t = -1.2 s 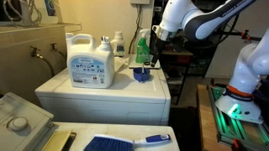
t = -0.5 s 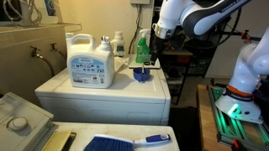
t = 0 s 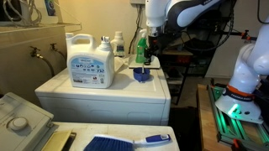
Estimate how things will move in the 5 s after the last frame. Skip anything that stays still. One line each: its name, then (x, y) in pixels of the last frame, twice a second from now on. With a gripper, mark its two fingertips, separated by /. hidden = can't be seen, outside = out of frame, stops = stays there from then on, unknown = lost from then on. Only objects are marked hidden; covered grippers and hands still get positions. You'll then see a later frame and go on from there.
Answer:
marker with black cap: (143, 71) (143, 71) (143, 71) (143, 71) (143, 71) (143, 71) (143, 71) (143, 67) (143, 60) (144, 53) (147, 50)
gripper: (160, 55)/(150, 61) (160, 57)/(149, 63) (158, 59)/(145, 62) (157, 60)/(144, 62) (151, 60)/(138, 61) (148, 64)/(137, 65) (144, 66)/(141, 66) (142, 62)/(140, 62) (137, 45)/(135, 44) (138, 48)/(137, 48) (132, 43)/(131, 42)

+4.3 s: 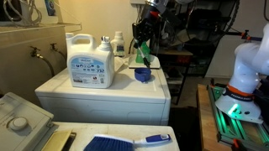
marker with black cap: (142, 55) (146, 51) (150, 48) (145, 59) (140, 72) (136, 85) (139, 99) (158, 127) (164, 140) (160, 142) (155, 142)
gripper: (137, 48)/(135, 48) (135, 47)/(134, 47) (135, 35)/(135, 33) (138, 33)/(138, 31) (143, 42)/(146, 39) (120, 63)/(121, 63) (124, 78)/(125, 78) (140, 109)/(143, 111) (147, 124)/(150, 126) (146, 127)/(149, 130) (142, 125)/(145, 128)

